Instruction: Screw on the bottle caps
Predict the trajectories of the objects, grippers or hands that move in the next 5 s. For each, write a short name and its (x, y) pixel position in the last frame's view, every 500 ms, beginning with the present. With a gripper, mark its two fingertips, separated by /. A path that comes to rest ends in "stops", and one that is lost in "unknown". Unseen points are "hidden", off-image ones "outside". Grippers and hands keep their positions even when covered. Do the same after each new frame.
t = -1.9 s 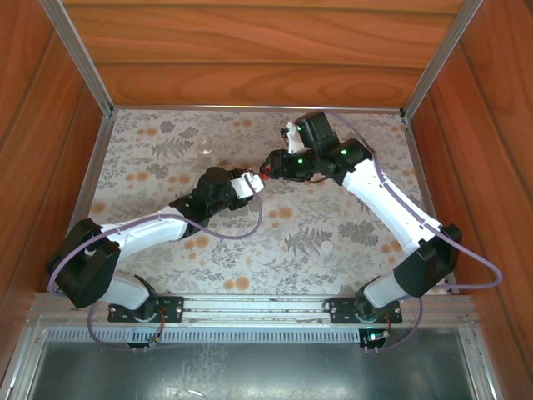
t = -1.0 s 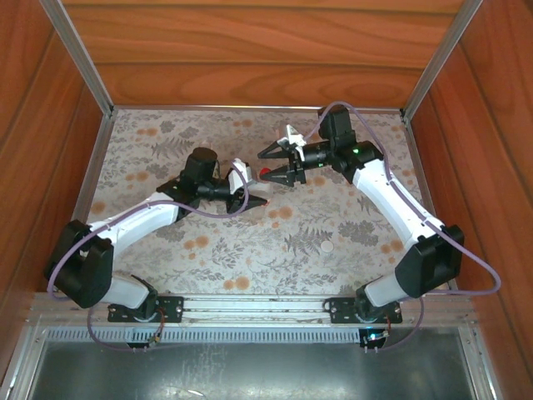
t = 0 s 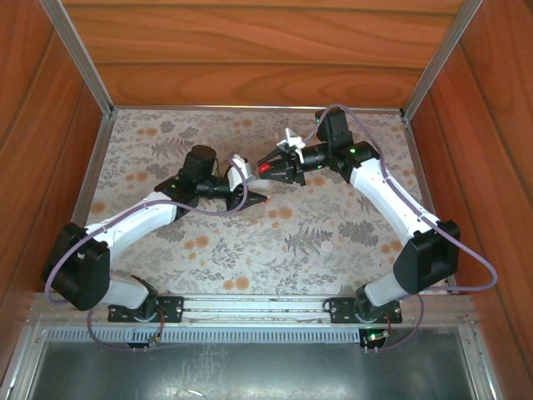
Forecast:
red bottle cap: (264, 168) (264, 161) (261, 152) (262, 154) (264, 159) (264, 158) (261, 155) (252, 143) (257, 147) (262, 148) (267, 145)
clear bottle with red label: (258, 192) (255, 182) (252, 173) (257, 177) (259, 182) (259, 182) (256, 178) (246, 165) (251, 170) (254, 173) (257, 170)
robot's left gripper: (263, 183)/(266, 197) (253, 171)/(260, 185) (252, 163)/(259, 176) (257, 167)/(263, 180) (262, 173)/(266, 187) (262, 173)/(266, 187) (257, 169)/(262, 182) (245, 157)/(254, 169) (255, 161)/(261, 173) (258, 166)/(264, 179) (255, 158)/(266, 186)
robot's right gripper: (260, 176)/(259, 167) (256, 167)/(260, 159) (257, 160)/(272, 152) (278, 166)/(292, 146) (263, 165)/(264, 151) (261, 164)/(261, 155) (259, 159)/(261, 151) (256, 160)/(260, 158) (256, 159)/(271, 149) (250, 155)/(257, 150) (252, 153)/(259, 147)

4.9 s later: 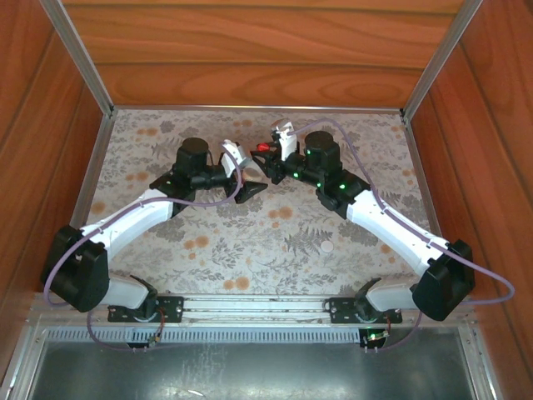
red bottle cap: (263, 148) (285, 131) hidden hidden hidden hidden (293, 109) stops
clear bottle with red label: (252, 173) (275, 155) (286, 139) (290, 133) stops
robot's left gripper: (256, 159)/(266, 186) (230, 159)/(250, 184) (225, 168)/(246, 191) (226, 170)/(247, 192) (227, 170)/(247, 193) (221, 164)/(243, 184) (180, 132)/(211, 143) (188, 154)/(215, 167) (190, 172)/(216, 183) (191, 162)/(216, 172) (195, 154)/(218, 164)
robot's right gripper: (251, 154)/(258, 148) (275, 134)/(283, 131) (286, 111)/(294, 109) (287, 109)/(295, 106) (282, 111)/(299, 106) (285, 108)/(309, 101) (284, 123)/(307, 112) (271, 142)/(292, 130) stops

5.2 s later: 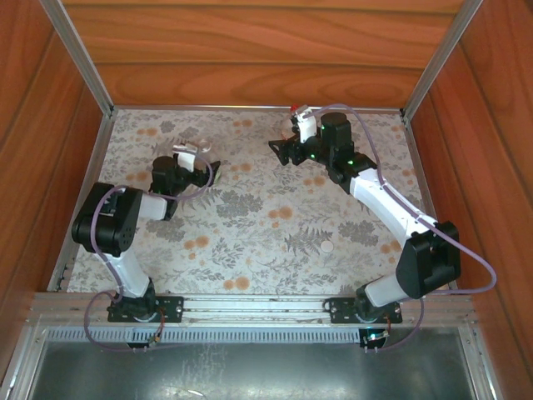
clear bottle with green label: (210, 166) (210, 165) (221, 170) (246, 196) (252, 202) (253, 202) (247, 203) (248, 204) (247, 204) (248, 203) (250, 200)
robot's left gripper: (197, 152)/(219, 162) (205, 152)/(220, 160) (216, 157)/(230, 167) (247, 185)/(257, 200) (253, 190)/(265, 211) (249, 196)/(261, 216) (240, 191)/(253, 212) (243, 194)/(255, 213) (245, 194)/(255, 210) (246, 196)/(254, 209) (249, 190)/(256, 202)
robot's right gripper: (269, 144)/(292, 131) (269, 144)/(291, 131) (269, 144)/(291, 131) (275, 151)/(297, 139) (280, 157)/(302, 146) (280, 157)/(302, 147) (278, 153)/(300, 145) (275, 152)/(296, 143) (274, 155)/(295, 146) (275, 156)/(296, 147) (299, 189)/(325, 186)

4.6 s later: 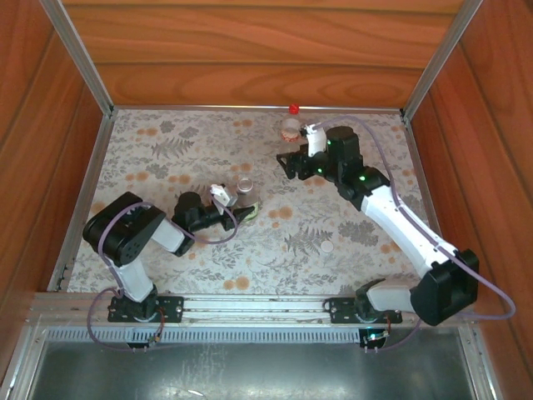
clear bottle with green label: (248, 202) (251, 199) (253, 197) (253, 199) (254, 198) (254, 199) (256, 203) (259, 206) stops
white bottle cap: (326, 247) (326, 247) (326, 247) (326, 247) (326, 247) (326, 246) (322, 229) (306, 194) (284, 182) (275, 186) (269, 189)
robot's left gripper: (246, 195)/(254, 208) (250, 189)/(257, 202) (251, 191)/(257, 204) (251, 193)/(257, 206) (252, 192)/(258, 205) (253, 193)/(258, 206) (257, 197)/(262, 210) stops
robot's right gripper: (277, 158)/(300, 149) (308, 201)/(335, 201) (317, 234)/(339, 237) (316, 246)/(334, 248) (318, 245)/(332, 248) (319, 245)/(331, 247) (317, 231)/(329, 233) (299, 187)/(313, 187) (273, 177)/(286, 175) (265, 183)/(278, 181) (263, 187)/(275, 186)

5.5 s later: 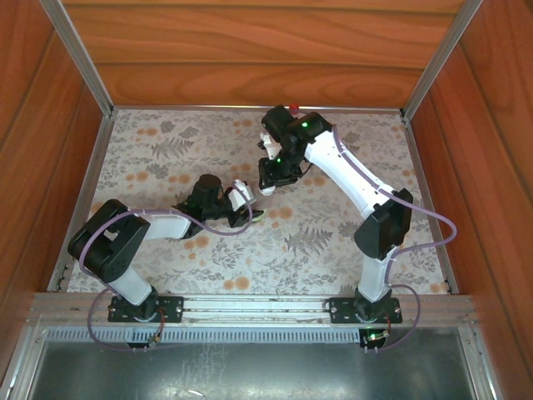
white bottle cap: (267, 189) (267, 188) (267, 185) (268, 181) stops
robot's right gripper: (261, 188)/(273, 186) (257, 188)/(276, 185) (264, 178)/(281, 176) (274, 174)/(283, 177) (266, 171)/(271, 173) (267, 174)/(273, 176) (269, 176)/(275, 178) (268, 176)/(275, 178) (269, 170)/(276, 171) (270, 171)/(273, 172) (272, 174)/(275, 175)

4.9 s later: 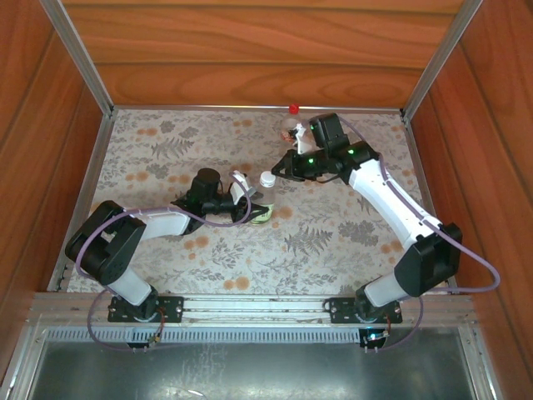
robot's right gripper: (272, 173)/(274, 174) (273, 177)/(278, 178) (267, 167)/(271, 168) (273, 174)/(275, 175) (270, 165)/(275, 166) (268, 168)/(270, 168) (270, 181)/(272, 182) (268, 170)/(282, 162) (267, 179)/(273, 162) (262, 185)/(264, 174) (261, 183)/(263, 173)

